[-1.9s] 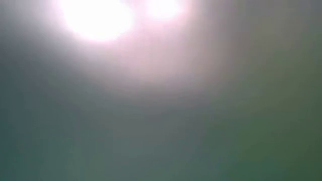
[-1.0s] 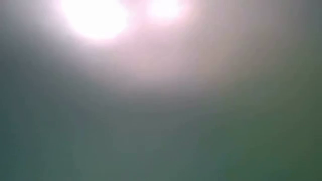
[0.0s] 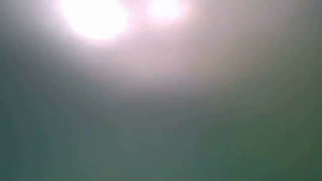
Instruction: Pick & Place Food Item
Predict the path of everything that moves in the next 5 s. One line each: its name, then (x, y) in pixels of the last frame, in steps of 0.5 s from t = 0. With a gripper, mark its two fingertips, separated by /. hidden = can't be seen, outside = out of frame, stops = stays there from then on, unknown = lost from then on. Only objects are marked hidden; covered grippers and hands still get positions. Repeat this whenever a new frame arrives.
robot's right gripper: outside outside outside (305, 22)/(300, 36) (262, 24)/(260, 33) (225, 44)/(227, 49) (194, 47)/(195, 52) (187, 47)/(186, 52) (201, 41)/(199, 45) (210, 38)/(207, 44) (209, 38)/(206, 44)

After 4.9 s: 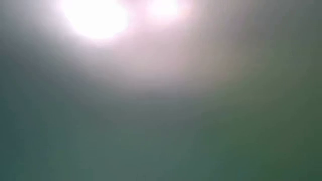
robot's left gripper: (86, 60)/(86, 60) (86, 60)/(86, 60) (86, 60)/(86, 60) (87, 53)/(87, 53) (88, 72)/(88, 72) (74, 53)/(74, 53) (69, 66)/(69, 66) (75, 75)/(75, 75) (77, 86)/(78, 86) (58, 85)/(76, 89) (53, 93)/(70, 97)

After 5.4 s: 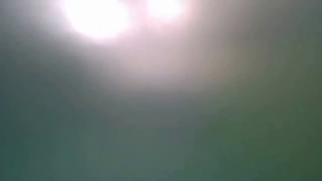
robot's left gripper: (52, 99)/(68, 104) (54, 104)/(68, 107) (55, 107)/(71, 110) (55, 106)/(68, 109) (56, 107)/(66, 108) (65, 86)/(74, 86) (67, 68)/(79, 65) (66, 38)/(84, 36) (68, 7)/(92, 6) outside (56, 10)/(91, 12)

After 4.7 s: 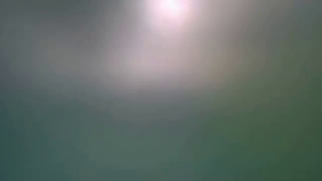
robot's left gripper: outside (65, 24)/(97, 26) (69, 44)/(100, 45) (61, 59)/(93, 61) (63, 60)/(94, 63) (62, 58)/(94, 60) (54, 55)/(102, 58) (54, 21)/(102, 23) (52, 51)/(85, 50) (61, 74)/(86, 72) (68, 84)/(87, 83)

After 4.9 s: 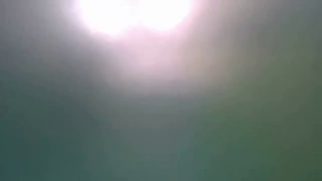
robot's left gripper: (67, 82)/(87, 80) (76, 93)/(93, 94) (75, 100)/(91, 102) (73, 102)/(89, 105) (68, 105)/(84, 109) (72, 107)/(84, 109) (74, 107)/(84, 108) (75, 104)/(85, 105) (83, 89)/(92, 89) (90, 66)/(100, 66) (99, 42)/(108, 38)

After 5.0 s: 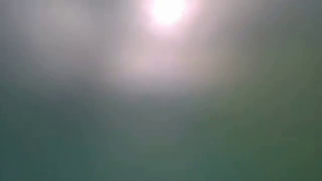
robot's left gripper: (99, 42)/(108, 38) (103, 2)/outside outside outside (81, 3)/outside (77, 41)/(71, 31) (76, 51)/(70, 42) (78, 53)/(67, 37) (85, 15)/outside outside (91, 38)/(111, 22)

